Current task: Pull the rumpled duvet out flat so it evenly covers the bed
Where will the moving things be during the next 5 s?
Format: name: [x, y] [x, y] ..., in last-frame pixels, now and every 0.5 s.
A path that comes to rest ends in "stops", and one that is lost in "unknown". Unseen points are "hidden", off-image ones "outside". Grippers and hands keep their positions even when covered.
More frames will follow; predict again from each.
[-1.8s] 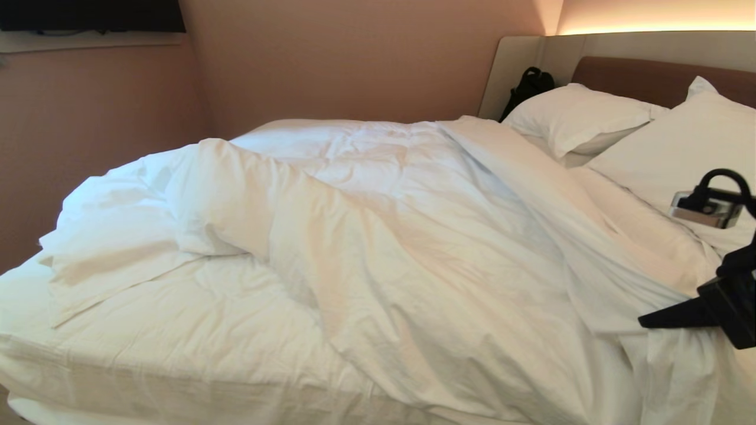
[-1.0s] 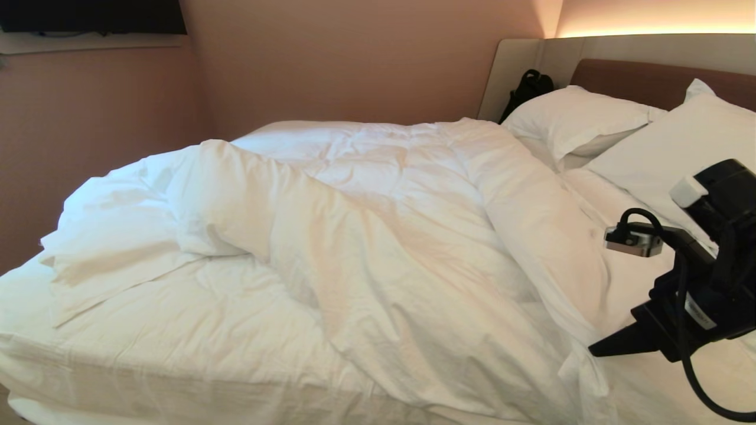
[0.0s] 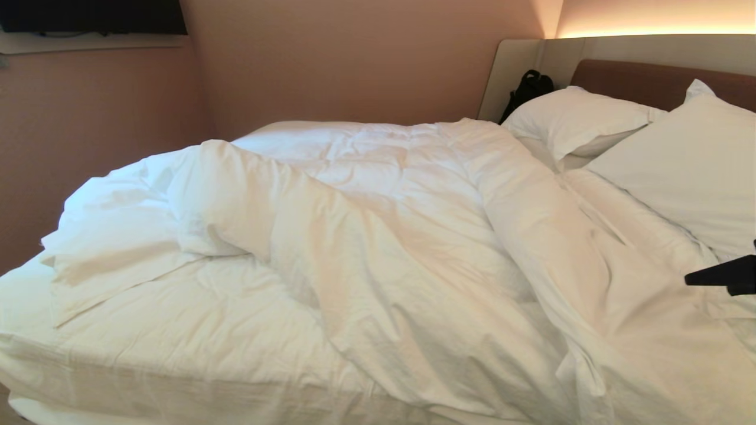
robot's right gripper: [727, 282] outside [747, 321] [746, 323] [745, 341] [729, 356] [718, 353] [721, 355] [738, 347] outside [749, 347]

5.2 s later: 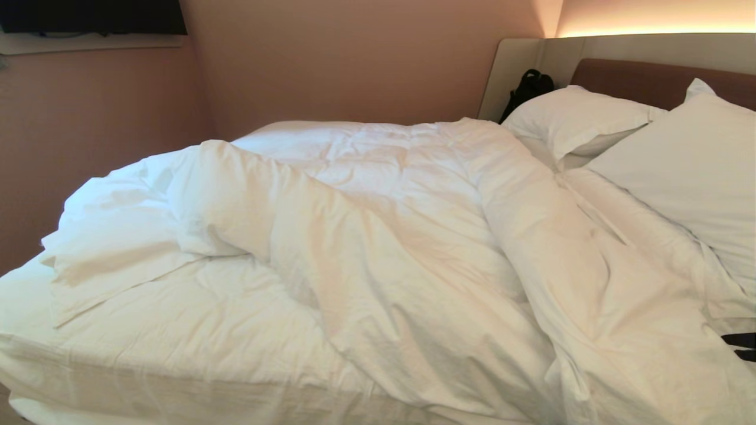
robot's right gripper: [746, 350] [715, 352] [703, 363] [708, 362] outside outside outside outside outside outside outside

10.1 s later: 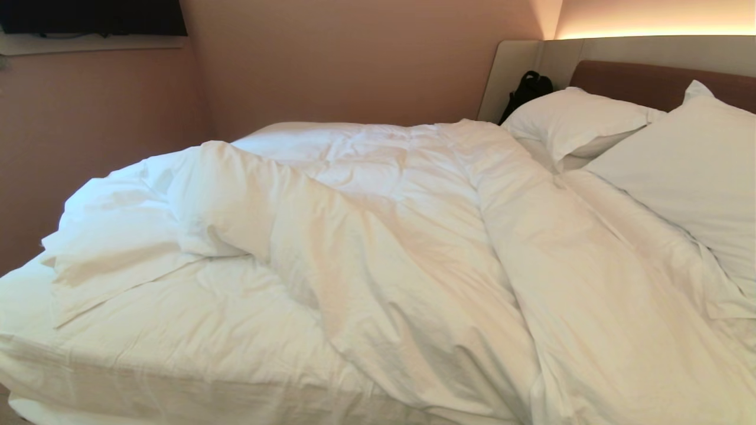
white duvet: [446, 254] [446, 254] [454, 254] [478, 251] [497, 246] [511, 241] stops
robot's right gripper: outside outside outside outside outside outside outside outside outside outside [751, 381]

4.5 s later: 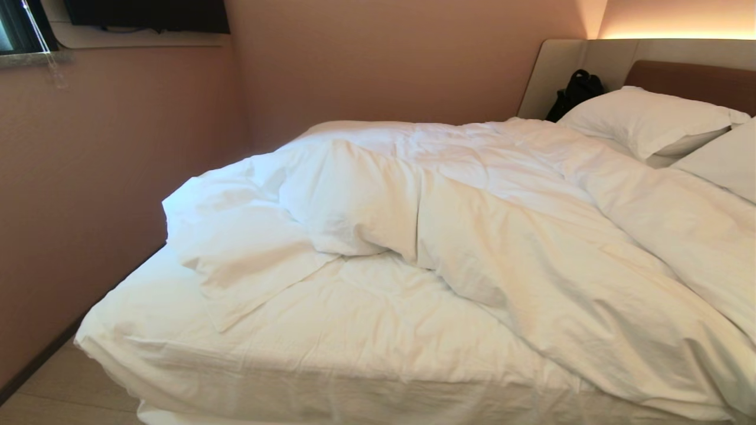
robot's right gripper: outside [742, 378] [638, 344] [579, 333] [565, 345] [557, 346] [553, 347] [550, 354] [545, 336] [553, 327] [559, 321]

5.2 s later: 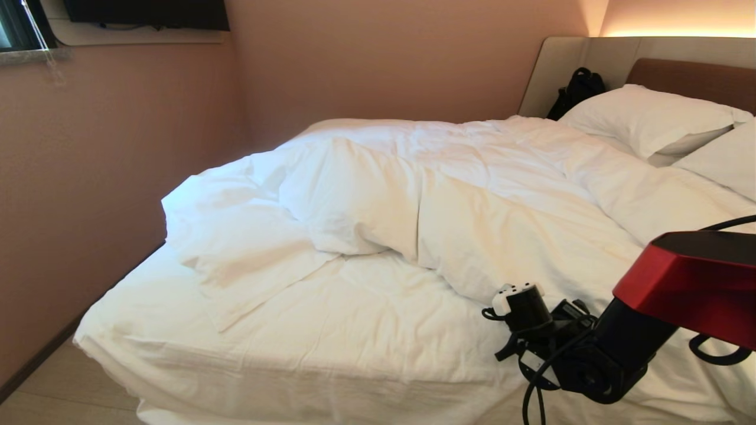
white duvet: [516, 238] [516, 238] [516, 238] [513, 237] [510, 235] [508, 239] [512, 246] [514, 251] stops
robot's right gripper: [560, 321] [559, 320] [567, 324] [585, 332] [615, 320] [652, 339] [693, 411] outside outside outside outside

